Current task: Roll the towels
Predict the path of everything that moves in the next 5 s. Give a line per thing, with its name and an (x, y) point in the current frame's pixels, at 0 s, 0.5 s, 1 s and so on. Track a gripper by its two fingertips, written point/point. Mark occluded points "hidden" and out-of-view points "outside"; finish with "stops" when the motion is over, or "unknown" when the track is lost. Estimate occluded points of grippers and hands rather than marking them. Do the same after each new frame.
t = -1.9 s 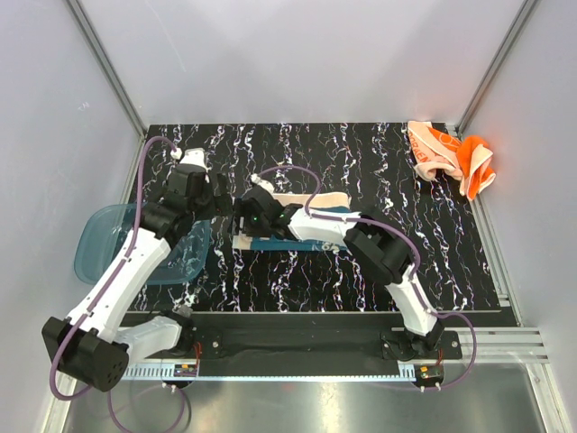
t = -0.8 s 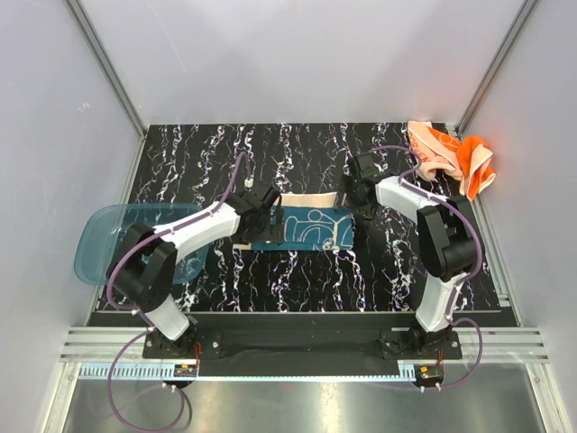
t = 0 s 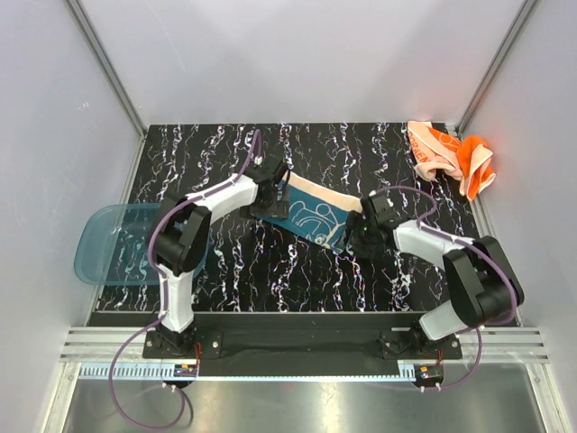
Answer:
robot's left gripper: (252, 218)/(280, 219) (251, 206)/(281, 210) (259, 234)/(289, 242) (271, 230)/(299, 240) (307, 237)/(333, 258) (322, 237)/(341, 257) (328, 264)/(339, 281) (324, 266)/(334, 281) (328, 260)/(338, 276) (323, 254)/(332, 268) (329, 264)/(329, 264)
robot's right gripper: (336, 246)/(354, 254) (349, 237)/(353, 239) (351, 217)/(351, 217) (346, 238)/(346, 238) (358, 190)/(378, 204) (373, 216)/(397, 231) (375, 224)/(400, 240) (375, 226)/(399, 242) (373, 229)/(398, 246) stops

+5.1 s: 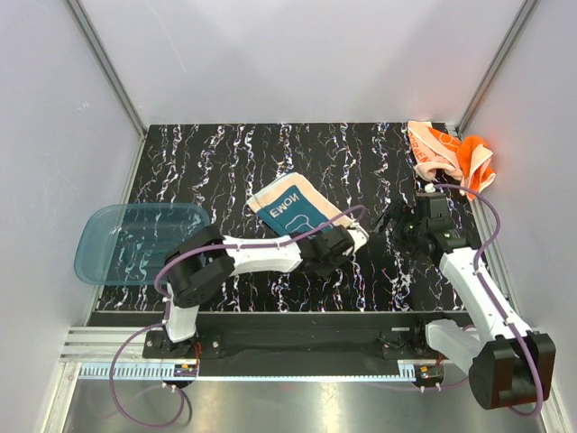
teal and cream towel: (305, 218) (306, 219) (305, 220) (302, 218) (299, 218) (293, 217) stops
robot's left gripper: (327, 265)/(327, 265) (324, 257)/(324, 257) (322, 258)/(322, 258) (316, 249)/(316, 250) (306, 254)/(306, 254) (295, 256)/(295, 256) (293, 252)/(293, 252) (293, 251)/(293, 251) (283, 252)/(289, 247) (276, 224)/(292, 228) (291, 243)/(304, 253)
robot's right gripper: (369, 229)/(392, 246) (351, 227)/(369, 243) (350, 235)/(359, 243) (355, 228)/(362, 233) (365, 203)/(382, 213) (336, 223)/(337, 223) (319, 228)/(319, 228) (314, 230)/(314, 230) stops

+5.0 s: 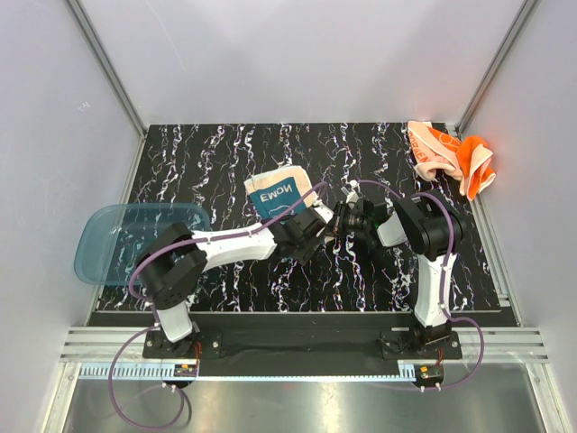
teal and cream towel: (291, 213) (291, 213) (291, 213) (291, 213) (291, 213) (291, 213) (292, 211) (294, 206) (297, 208) (300, 220) (304, 229)
robot's left gripper: (291, 243)/(304, 253) (287, 241)/(300, 250) (277, 235)/(292, 245) (306, 239)/(315, 249) (303, 245)/(311, 254) (296, 243)/(304, 252) (294, 245)/(303, 254) (295, 239)/(300, 244) (297, 240)/(299, 241) (308, 263)/(309, 264) (323, 280)/(326, 280)
robot's right gripper: (312, 230)/(312, 230) (312, 230)/(312, 230) (312, 229)/(312, 229) (312, 229)/(312, 229) (312, 229)/(312, 229) (312, 229)/(312, 229) (312, 229)/(312, 229) (313, 229)/(313, 229) (316, 223)/(317, 225) (357, 199)/(362, 202) (355, 235)/(368, 242)

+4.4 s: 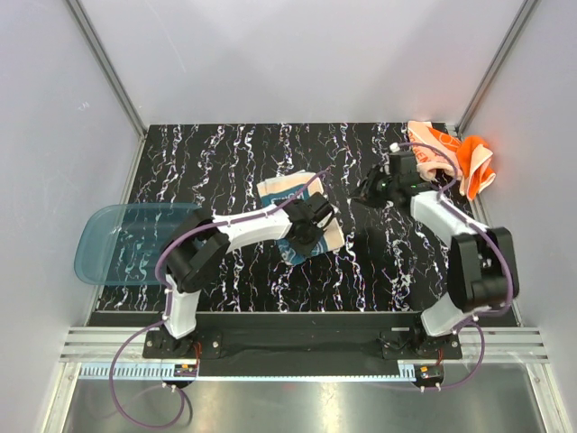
teal and cream towel: (299, 217) (303, 227) (307, 236) (310, 244) (310, 243) (310, 240) (308, 239) (308, 238) (307, 239) (311, 243) (311, 243)
robot's left gripper: (305, 255)/(306, 257) (321, 281)/(324, 282) (330, 274)/(333, 273) (331, 274)/(334, 273) (321, 269)/(330, 268) (312, 269)/(321, 275) (321, 264)/(332, 275) (322, 270)/(333, 282) (326, 279)/(329, 282) (329, 284)/(332, 286) (317, 278)/(319, 278)
robot's right gripper: (350, 196)/(355, 199) (361, 226)/(372, 232) (339, 261)/(353, 268) (338, 261)/(341, 262) (341, 257)/(343, 257) (341, 255)/(342, 256) (341, 254)/(343, 254) (342, 254)/(344, 254) (342, 253)/(344, 254) (338, 246)/(356, 249) (349, 224)/(364, 229)

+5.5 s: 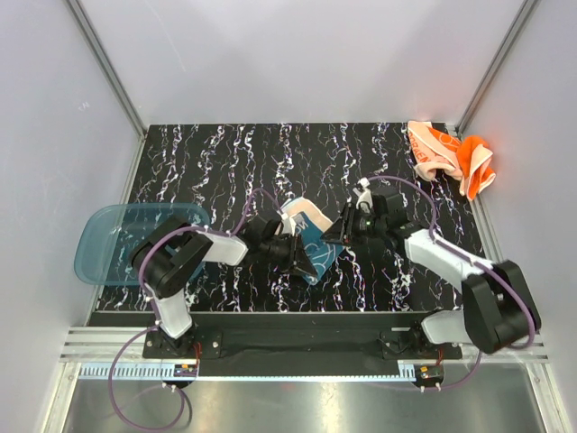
teal and cream towel: (308, 240) (307, 238) (305, 237) (305, 235) (302, 233) (299, 231) (299, 231) (302, 230) (311, 235) (314, 244) (313, 243)
robot's left gripper: (315, 274)/(317, 273) (312, 270)/(314, 269) (307, 270)/(309, 268) (287, 262)/(297, 262) (305, 251)/(319, 262) (303, 252)/(316, 264) (300, 252)/(313, 264) (306, 254)/(311, 259) (310, 263)/(315, 267) (314, 267)/(320, 269) (320, 266)/(325, 264)
robot's right gripper: (321, 238)/(326, 240) (313, 241)/(317, 242) (309, 240)/(312, 241) (309, 238)/(311, 239) (308, 238)/(310, 239) (308, 236)/(310, 237) (307, 236)/(309, 236) (309, 233)/(313, 234) (367, 196)/(379, 203) (368, 223)/(383, 232) (336, 236)/(345, 242)

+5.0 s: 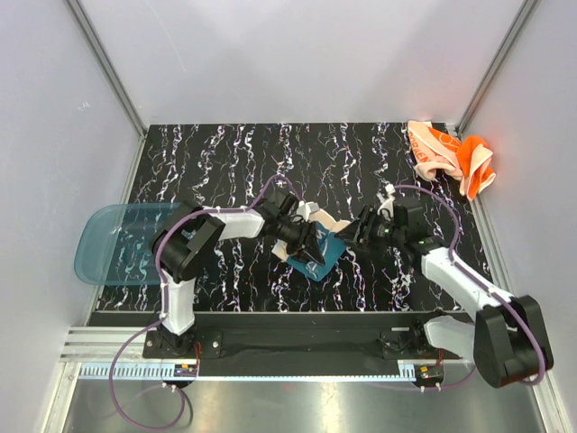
teal and cream towel: (313, 243) (310, 239) (309, 238) (309, 237) (310, 238) (311, 237) (316, 236) (325, 237) (329, 242) (324, 248) (322, 249)
robot's left gripper: (320, 266)/(325, 264) (318, 260)/(322, 256) (309, 260)/(320, 252) (287, 240)/(306, 238) (313, 240)/(333, 256) (302, 249)/(321, 265) (302, 251)/(317, 263) (315, 250)/(326, 259) (316, 258)/(327, 266) (314, 265)/(323, 267) (314, 268)/(321, 267)
robot's right gripper: (336, 236)/(345, 242) (326, 231)/(330, 234) (318, 231)/(321, 233) (315, 230)/(318, 232) (314, 230)/(317, 232) (312, 231)/(315, 232) (312, 230)/(316, 231) (325, 223)/(339, 229) (361, 205)/(384, 216) (347, 238)/(366, 248) (327, 247)/(344, 255)

